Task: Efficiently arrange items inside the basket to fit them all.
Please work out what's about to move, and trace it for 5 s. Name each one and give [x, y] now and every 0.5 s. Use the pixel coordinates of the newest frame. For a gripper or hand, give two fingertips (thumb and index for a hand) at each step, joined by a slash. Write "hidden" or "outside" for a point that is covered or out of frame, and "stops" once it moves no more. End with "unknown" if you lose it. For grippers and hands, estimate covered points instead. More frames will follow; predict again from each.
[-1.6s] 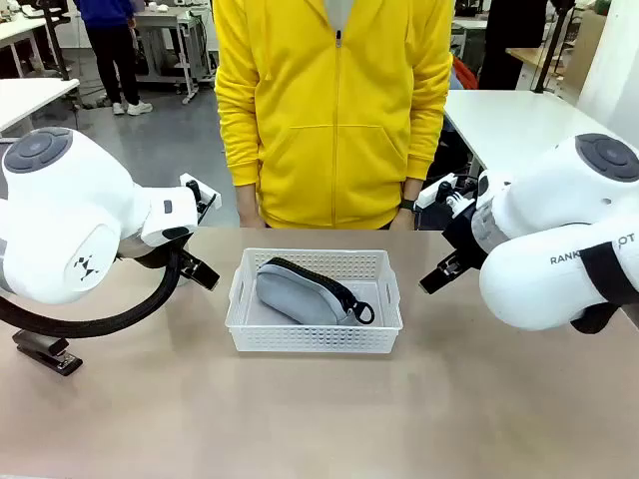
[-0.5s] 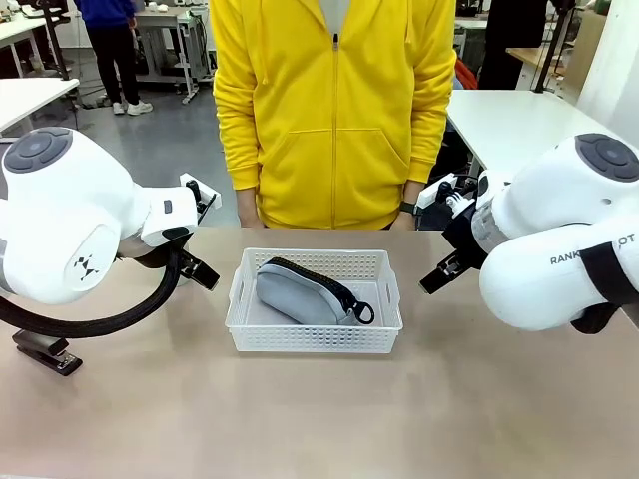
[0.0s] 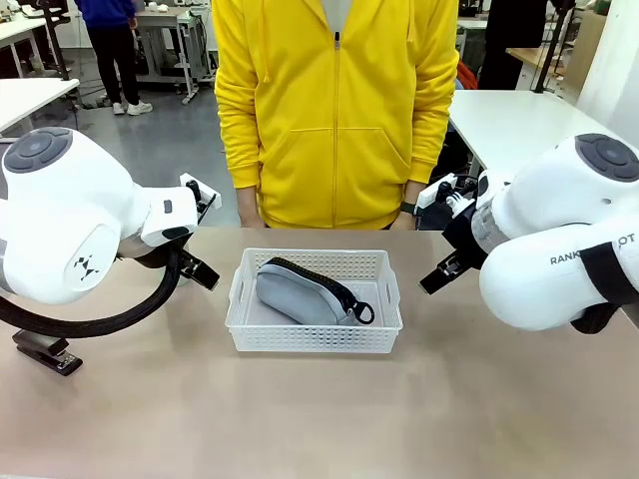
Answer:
gray zippered pencil pouch: [308, 295] [308, 295] [308, 295] [314, 280] [335, 262] [356, 289] [359, 294] stops
hand on the left: [266, 234]/[260, 249] [266, 230]/[261, 245] [273, 221]/[270, 236] [288, 212]/[286, 231] [318, 216]/[309, 238] [327, 218]/[317, 238] [286, 221]/[280, 234] [253, 226]/[249, 241] [237, 229]/[231, 244] [234, 230]/[229, 244] [241, 229]/[236, 243]
hand on the right: [389, 237]/[395, 250] [385, 232]/[390, 245] [371, 226]/[377, 239] [340, 221]/[355, 233] [323, 230]/[352, 240] [351, 243]/[370, 253] [365, 229]/[375, 238] [375, 230]/[380, 244] [363, 231]/[369, 245] [364, 232]/[370, 246] [369, 233]/[375, 247]
robot's left gripper: [213, 285]/[179, 262] [211, 269]/[187, 253] [46, 222]/[60, 234] outside stops
robot's right gripper: [457, 261]/[424, 284] [495, 253]/[465, 263] [630, 231]/[635, 188] outside outside outside outside [592, 260]/[542, 243] [601, 255]/[551, 245] [596, 258]/[546, 250] [575, 264]/[529, 263]

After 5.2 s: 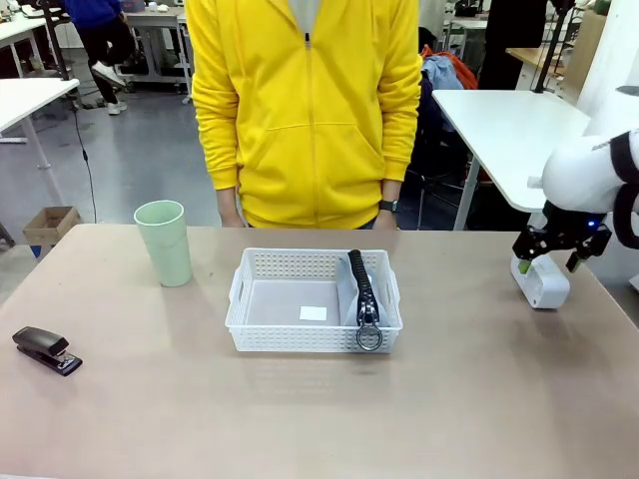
white rectangular power strip: [540, 276] [540, 276] [540, 276] [540, 276] [542, 275] [553, 268] [563, 261] [570, 259] [567, 258] [494, 239] [400, 232]
hand on the left: [246, 229]/[241, 242] [272, 229]/[267, 242] stops
hand on the right: [372, 234]/[378, 247] [391, 233]/[397, 247] stops
robot's right gripper: [569, 268]/[524, 267] [560, 286]/[516, 283] [556, 289]/[518, 286] [549, 287]/[522, 285] [548, 286]/[524, 284] [551, 277]/[527, 276] [565, 247]/[542, 246] [571, 275]/[556, 278] [569, 270]/[553, 274] [515, 232]/[499, 244] [375, 229]/[360, 247]

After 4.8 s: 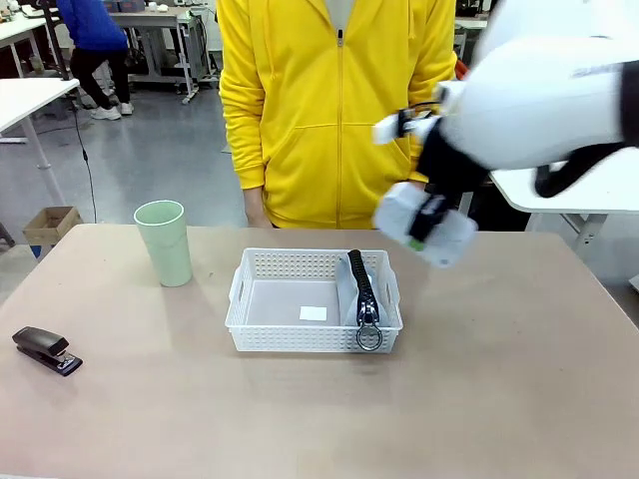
white rectangular power strip: [425, 225] [361, 243] [296, 261] [289, 267] [294, 280] [294, 294] stops
hand on the left: [273, 229]/[268, 242] outside outside [273, 229]/[268, 242] [273, 229]/[268, 242] [273, 229]/[268, 242] [275, 227]/[270, 241] [277, 224]/[273, 239] [280, 222]/[276, 237] [282, 220]/[279, 235] [285, 218]/[282, 233]
hand on the right: [392, 234]/[398, 249] [392, 234]/[398, 249] [392, 234]/[398, 249] [392, 234]/[398, 249] [392, 234]/[398, 249] [392, 234]/[398, 249] [384, 229]/[389, 244] [374, 224]/[377, 239] [364, 219]/[364, 234] [354, 214]/[352, 229] [344, 209]/[340, 224]
robot's right gripper: [428, 228]/[413, 244] [315, 241]/[300, 261] [297, 261]/[282, 279] [299, 265]/[283, 282] [305, 285]/[290, 299] [305, 293]/[287, 311] [307, 286]/[284, 311] [315, 268]/[289, 295] [343, 221]/[313, 239] [343, 221]/[313, 239] [343, 219]/[313, 233]

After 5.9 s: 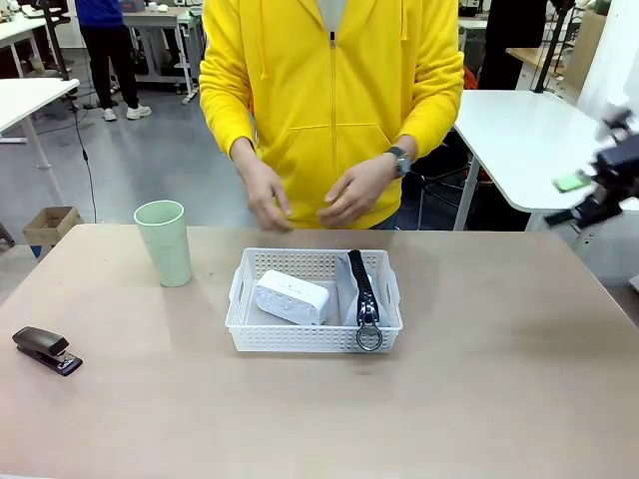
white rectangular power strip: [293, 298] [292, 310] [291, 322] stops
hand on the left: [290, 214]/[288, 230] [286, 246]/[275, 269] [283, 278]/[263, 308] [279, 276]/[252, 307] [270, 232]/[260, 243] [244, 227]/[238, 241] [240, 230]/[235, 245] [240, 230]/[235, 245] [248, 229]/[243, 244] [266, 229]/[260, 244] [273, 230]/[267, 244]
hand on the right: [326, 200]/[318, 215] [308, 228]/[304, 254] [290, 256]/[290, 294] [287, 252]/[293, 293] [333, 217]/[336, 236] [355, 226]/[360, 241] [362, 232]/[368, 247] [362, 233]/[368, 247] [369, 234]/[375, 249] [386, 234]/[392, 250] [394, 235]/[400, 251]
robot's left gripper: outside outside outside outside outside [7, 258]/outside [26, 288]/outside [44, 298]/[14, 285] [43, 300]/[15, 286] [5, 350]/[27, 313] outside/[25, 337]
robot's right gripper: [546, 222]/[554, 187] [556, 253]/[572, 218] [564, 244]/[583, 209] stops

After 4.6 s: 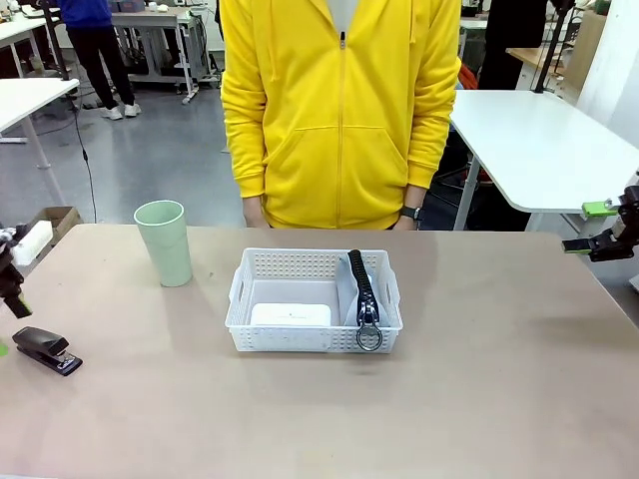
black stapler: [47, 350] [47, 350] [47, 350] [47, 350] [47, 350] [47, 350] [47, 350] [40, 349] [30, 347] [19, 345] [18, 300]
robot's left gripper: outside/[24, 321] outside/[28, 335] outside/[26, 338] [1, 338]/[56, 302] [8, 347]/[63, 315] [13, 361]/[67, 330] [25, 360]/[63, 339] [29, 352]/[58, 337] [29, 353]/[51, 341] [3, 373]/[27, 357] outside

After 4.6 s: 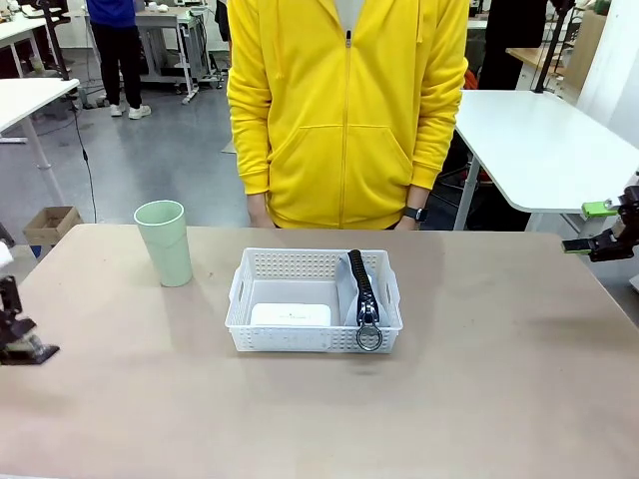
black stapler: [17, 344] [18, 289] [19, 269] [35, 261] [124, 262] [245, 267] [305, 253] [306, 264] [296, 272] [292, 277] [297, 285]
robot's left gripper: outside/[17, 353] outside outside/[3, 285] [6, 297]/[9, 282] [88, 262]/[82, 250] [225, 309]/[220, 291] [289, 274]/[281, 261] [294, 290]/[286, 276] [278, 299]/[273, 285] [278, 294]/[273, 281] [285, 308]/[280, 296]

